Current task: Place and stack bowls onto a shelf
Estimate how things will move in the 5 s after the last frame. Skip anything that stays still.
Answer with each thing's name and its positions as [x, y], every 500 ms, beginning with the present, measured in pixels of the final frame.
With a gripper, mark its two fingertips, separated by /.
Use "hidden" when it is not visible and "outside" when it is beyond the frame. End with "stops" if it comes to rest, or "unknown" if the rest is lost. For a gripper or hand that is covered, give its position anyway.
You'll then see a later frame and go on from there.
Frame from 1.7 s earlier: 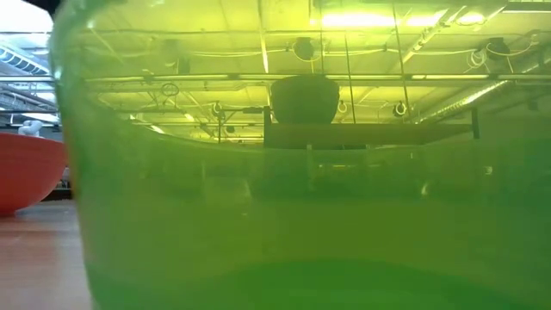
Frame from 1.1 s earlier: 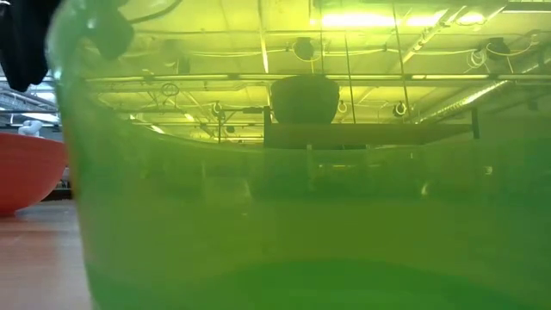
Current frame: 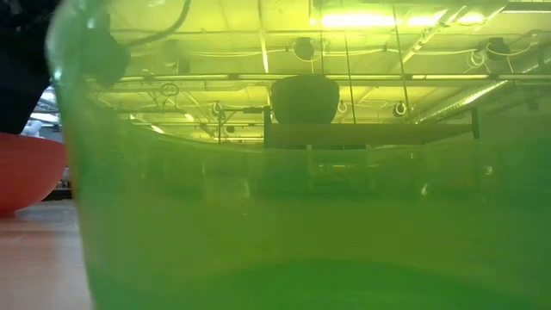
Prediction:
red bowl: [9, 172] [22, 144] [35, 116] [116, 57] [175, 44] [225, 44] [264, 43] [291, 46] [294, 62] stops
robot's left gripper: outside/[9, 135] outside [22, 119]/[22, 119] [136, 30]/[137, 30] [205, 44]/[205, 44] [242, 35]/[242, 34] [279, 19]/[279, 19] [299, 44]/[299, 44] [300, 56]/[301, 55] [304, 54]/[306, 52] [299, 57]/[302, 55]

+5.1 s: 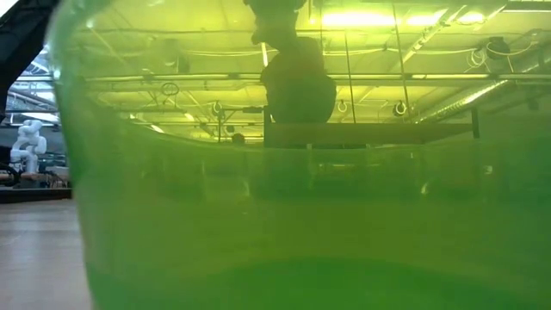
robot's left gripper: [296, 60]/[298, 58] [292, 55]/[294, 53] [294, 53]/[297, 50] [301, 55]/[303, 53] [302, 52]/[304, 50] [303, 51]/[305, 49] [307, 48]/[309, 46] [307, 48]/[308, 47] [306, 49]/[310, 45] [297, 24]/[301, 19] outside

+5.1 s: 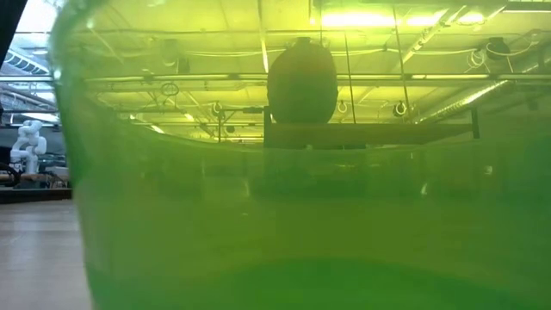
red bowl: [301, 69] [301, 69] [301, 70] [301, 80] [302, 90] stops
robot's left gripper: outside [247, 9]/[251, 5] [244, 13]/[249, 10] [243, 14]/[247, 11] [243, 15]/[247, 11] [225, 21]/[229, 14] outside outside outside outside outside
robot's right gripper: outside [316, 10]/[318, 13] [317, 35]/[317, 39] [319, 47]/[320, 51] [315, 48]/[315, 52] outside outside outside outside outside outside

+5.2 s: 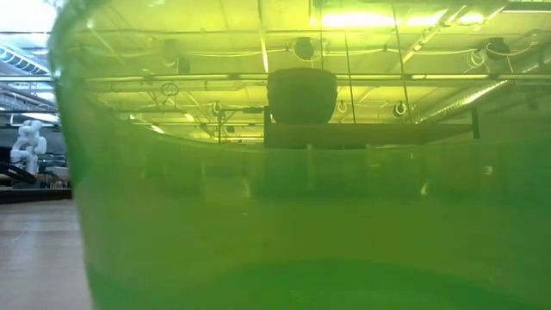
red bowl: hidden hidden hidden hidden hidden hidden hidden [168, 38] [199, 21] [233, 19] [266, 29]
robot's left gripper: outside outside outside outside outside outside outside [153, 33]/[153, 33] outside [244, 6]/[244, 6] [272, 13]/[272, 13]

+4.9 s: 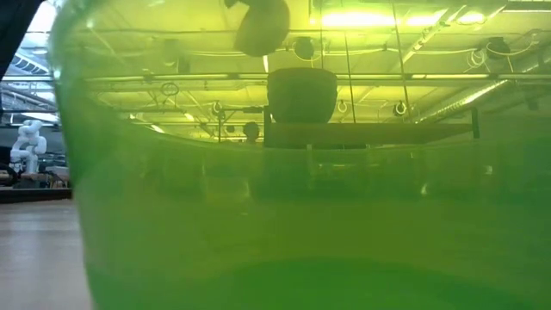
red bowl: [263, 26] [278, 39] [284, 53] [287, 59] [287, 55] [289, 54] [293, 56] [294, 57] [292, 57] [292, 56] [297, 59]
robot's left gripper: [267, 12]/[267, 12] [283, 29]/[283, 29] [286, 51]/[286, 51] [290, 49]/[291, 47] [291, 48]/[291, 47] [291, 48]/[292, 46] [293, 44]/[294, 42] [295, 43]/[295, 42] [295, 43]/[296, 41] [298, 37]/[300, 34] [298, 37]/[299, 36]

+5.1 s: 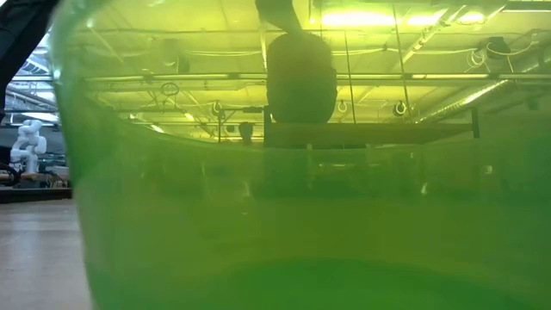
red bowl: [299, 59] [300, 62] [301, 64] [301, 64] [301, 65] [300, 67] [299, 70] [299, 71] [299, 73] [299, 76] [300, 84]
robot's left gripper: [299, 36]/[301, 34] [300, 15]/[302, 13] outside outside outside outside outside outside stops
robot's right gripper: outside outside outside [308, 14]/[308, 20] [301, 24]/[301, 30] [303, 23]/[303, 29] [296, 47]/[296, 52] [303, 14]/[303, 20] [286, 19]/[287, 25] [270, 43]/[271, 49] outside/[287, 4]

